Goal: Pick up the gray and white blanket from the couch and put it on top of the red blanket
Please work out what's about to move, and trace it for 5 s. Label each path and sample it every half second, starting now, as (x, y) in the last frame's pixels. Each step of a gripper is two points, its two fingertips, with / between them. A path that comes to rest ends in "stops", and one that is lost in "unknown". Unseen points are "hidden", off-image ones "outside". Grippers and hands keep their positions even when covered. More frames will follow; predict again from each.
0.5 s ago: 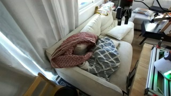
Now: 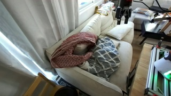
gripper: (125, 24)/(119, 25) (122, 32)/(114, 33) (114, 36)/(107, 36) (112, 36)/(104, 37) (109, 43)/(103, 44) (107, 44)/(101, 44) (104, 42)/(98, 42) (103, 44)/(97, 44) (101, 46)/(98, 46) (100, 45)/(100, 45) (100, 40)/(100, 40)

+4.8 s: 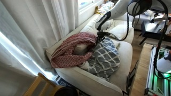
gray and white patterned blanket: (103, 58) (102, 57) (102, 56) (102, 54) (99, 48) (98, 44) (95, 36) (89, 31) (84, 30) (87, 41) (88, 43)
gripper: (100, 43)/(100, 43) (101, 35)/(100, 35) (100, 35)/(100, 35) (102, 25)/(102, 25) (99, 11)/(98, 11) (96, 6)/(96, 6) outside outside outside outside outside

